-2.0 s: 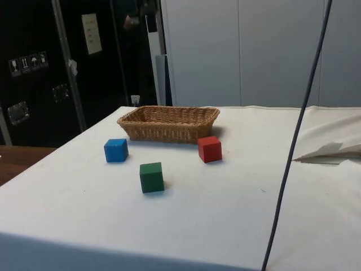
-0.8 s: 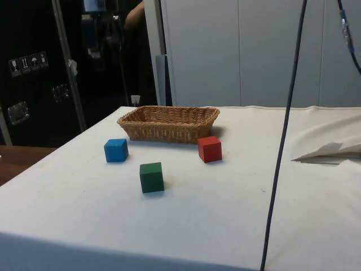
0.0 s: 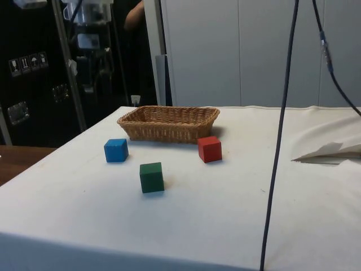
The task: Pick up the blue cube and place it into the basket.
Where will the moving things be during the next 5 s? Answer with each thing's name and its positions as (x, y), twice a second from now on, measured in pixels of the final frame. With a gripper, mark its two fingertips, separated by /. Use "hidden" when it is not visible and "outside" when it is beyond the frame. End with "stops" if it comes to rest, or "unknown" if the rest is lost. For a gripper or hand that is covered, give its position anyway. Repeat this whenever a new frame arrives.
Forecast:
blue cube: (116, 150) (116, 150) (116, 150) (116, 150) (116, 150) (116, 150) (116, 150) (115, 147) (114, 144) (112, 133) (109, 117)
black robot gripper: (92, 104)/(107, 94) (98, 117)/(111, 105) (101, 129)/(113, 115) (105, 140)/(115, 125) (108, 151)/(117, 134) (110, 154)/(117, 139) (112, 157)/(117, 144) (111, 155)/(116, 142) (109, 152)/(115, 139) (107, 141)/(113, 128) (104, 125)/(110, 113)

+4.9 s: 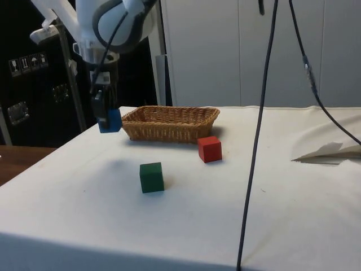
blue cube: (109, 121) (108, 104) (111, 86) (118, 71) (130, 65) (143, 71) (156, 81) (165, 91) (168, 101) (168, 111) (168, 118)
black robot gripper: (104, 128)/(111, 117) (103, 110)/(110, 100) (106, 92)/(112, 83) (114, 77)/(120, 68) (126, 71)/(131, 63) (139, 76)/(144, 68) (153, 87)/(157, 79) (163, 97)/(166, 88) (165, 106)/(169, 98) (165, 116)/(169, 108) (165, 123)/(169, 114)

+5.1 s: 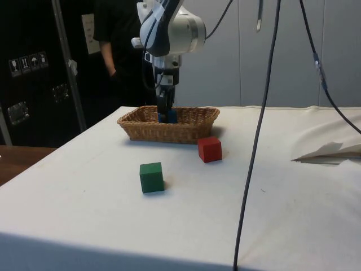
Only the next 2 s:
black robot gripper: (165, 124)/(169, 115) (163, 120)/(169, 109) (160, 114)/(168, 102) (156, 99)/(164, 89) (152, 83)/(160, 76)

